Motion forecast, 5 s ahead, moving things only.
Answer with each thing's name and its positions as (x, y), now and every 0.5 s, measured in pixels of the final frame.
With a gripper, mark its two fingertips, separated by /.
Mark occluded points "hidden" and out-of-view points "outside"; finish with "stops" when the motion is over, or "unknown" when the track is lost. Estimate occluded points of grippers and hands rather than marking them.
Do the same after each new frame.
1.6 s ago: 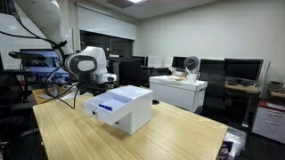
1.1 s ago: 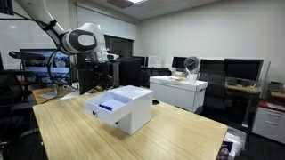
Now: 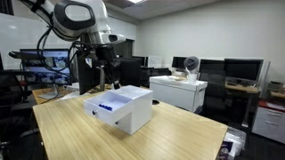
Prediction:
small white block: (114, 88) (110, 93) (106, 98) (102, 103) (102, 103) (102, 103) (102, 103) (103, 103) (105, 104) (107, 105) (109, 105)
blue toy brick: (106, 108) (106, 108) (106, 108) (106, 108) (106, 108) (106, 108) (106, 108) (106, 108) (109, 109) (112, 110) (115, 110)
white drawer with dark knob: (109, 108) (109, 108) (109, 108) (109, 108) (109, 108) (109, 108) (109, 108) (109, 108) (112, 109) (114, 109) (117, 110)
gripper: (117, 89)/(115, 88) (113, 99)/(111, 97) (114, 94)/(108, 92) (113, 95)/(108, 93) (112, 84)/(105, 83) (99, 89)/(92, 87) (92, 103)/(85, 100) (95, 113)/(87, 109) (102, 118)/(95, 113) (106, 120)/(100, 114) (107, 121)/(103, 117)

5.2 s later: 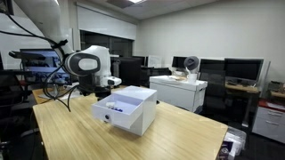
small cream toy piece: hidden hidden (111, 84) (113, 86) (117, 90) (120, 95) (121, 103) (127, 109) stops
gripper: (107, 121)/(104, 118) (108, 117)/(106, 115) (112, 88)/(110, 88) (120, 83)/(117, 83) (126, 90)/(124, 89) (123, 98)/(122, 97) (124, 103)/(123, 101) (125, 97)/(123, 95) (120, 90)/(120, 90) (108, 107)/(109, 106) (102, 112)/(103, 112)

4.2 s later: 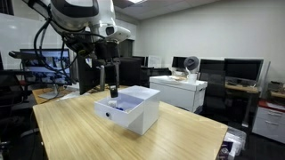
small white block: (112, 104) (112, 104) (112, 104) (114, 102) (116, 100) (116, 99) (117, 99) (117, 99) (118, 99) (122, 97) (125, 95)
blue toy brick: (118, 108) (118, 108) (118, 108) (118, 107) (120, 105) (120, 104) (121, 104) (121, 104) (122, 103) (125, 101) hidden
white drawer with dark knob: (120, 108) (120, 108) (120, 108) (122, 107) (123, 105) (124, 104) (124, 104) (124, 104) (126, 103) (131, 101) (134, 99)
white three-drawer cabinet: (138, 109) (138, 109) (138, 109) (139, 108) (141, 107) (141, 107) stops
gripper: (115, 97)/(116, 96) (106, 109)/(106, 109) (102, 113)/(103, 113) (106, 110)/(106, 109) (107, 107)/(106, 106) (109, 106)/(109, 105) (111, 105)/(110, 105) (99, 111)/(99, 110) (106, 111)/(105, 111) (114, 106)/(113, 106) (116, 102)/(115, 102)

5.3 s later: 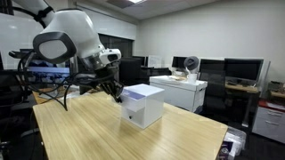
white drawer with dark knob: (135, 98) (137, 98) (138, 97) (140, 96) (142, 95) (143, 95) (145, 95) (146, 96) stops
gripper: (119, 101)/(119, 101) (121, 100)/(120, 100) (123, 97)/(123, 97) (125, 97)/(124, 96) (127, 96)/(127, 96) (129, 96)/(128, 96) (131, 98)/(130, 97) (133, 101)/(128, 99) (135, 101)/(128, 97) (127, 95)/(125, 92) (116, 84)/(119, 84)

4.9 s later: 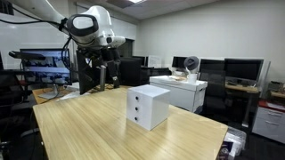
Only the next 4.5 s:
gripper: (117, 86)/(120, 84) (114, 79)/(114, 79) (108, 77)/(103, 76) (102, 75)/(92, 72) (103, 71)/(93, 69) (97, 71)/(87, 68) (98, 75)/(86, 68) (114, 70)/(103, 64) (120, 66)/(113, 65) (115, 68)/(108, 69)

